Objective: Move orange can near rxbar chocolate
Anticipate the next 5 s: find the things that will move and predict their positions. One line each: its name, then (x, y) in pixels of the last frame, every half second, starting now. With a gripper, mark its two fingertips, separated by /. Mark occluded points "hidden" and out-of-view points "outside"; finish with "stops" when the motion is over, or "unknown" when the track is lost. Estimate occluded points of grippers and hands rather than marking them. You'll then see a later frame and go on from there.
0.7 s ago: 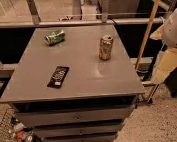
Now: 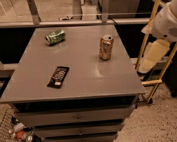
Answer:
orange can: (106, 47) (106, 47) (106, 47) (106, 47) (106, 47) (106, 47) (107, 47) (108, 45) (107, 39) (104, 31) (101, 33)
robot gripper: (142, 72)/(142, 31) (121, 60)/(125, 30) (101, 48)/(108, 29) (95, 47)/(105, 31) (95, 47)/(105, 32) (97, 47)/(106, 35) (101, 47)/(108, 38) (102, 45)/(107, 37) (101, 41)/(105, 31) (100, 34)/(102, 22) (96, 35)/(98, 23)

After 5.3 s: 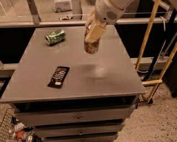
orange can: (92, 39) (76, 51) (66, 60) (65, 65) (67, 67) (67, 68) (67, 68) (69, 68) stops
robot gripper: (88, 42)/(88, 29) (73, 54)/(68, 40) (63, 65)/(56, 50) (63, 69)/(56, 55) (65, 71)/(58, 57) (64, 71)/(58, 57) (66, 74)/(56, 55) (68, 77)/(55, 50) (70, 81)/(54, 46) (79, 81)/(64, 46) (88, 81)/(74, 46)

